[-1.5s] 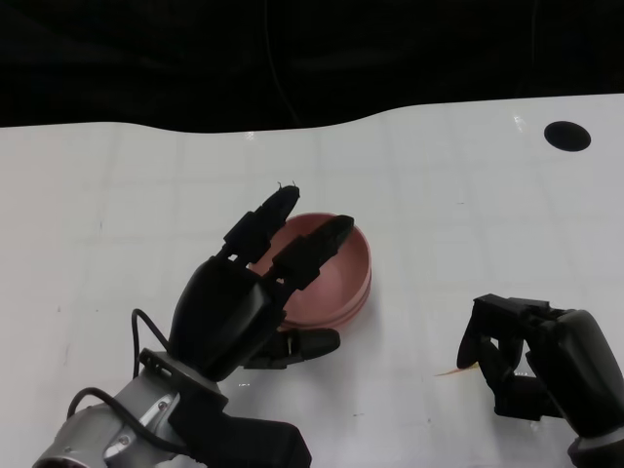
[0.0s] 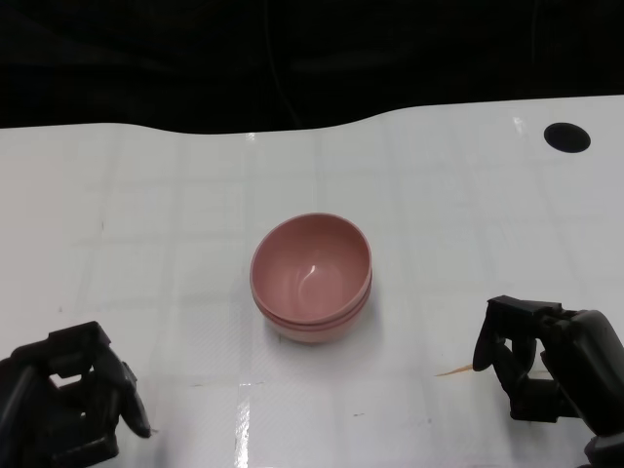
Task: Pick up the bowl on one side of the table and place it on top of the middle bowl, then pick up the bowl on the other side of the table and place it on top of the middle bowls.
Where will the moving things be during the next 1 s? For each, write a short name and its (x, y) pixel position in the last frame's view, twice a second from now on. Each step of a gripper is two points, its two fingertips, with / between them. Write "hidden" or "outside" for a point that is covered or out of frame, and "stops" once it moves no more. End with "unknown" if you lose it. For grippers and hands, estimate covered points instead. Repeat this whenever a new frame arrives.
left gripper: (123, 368)/(147, 435) (134, 367)/(151, 440) (137, 365)/(152, 440)

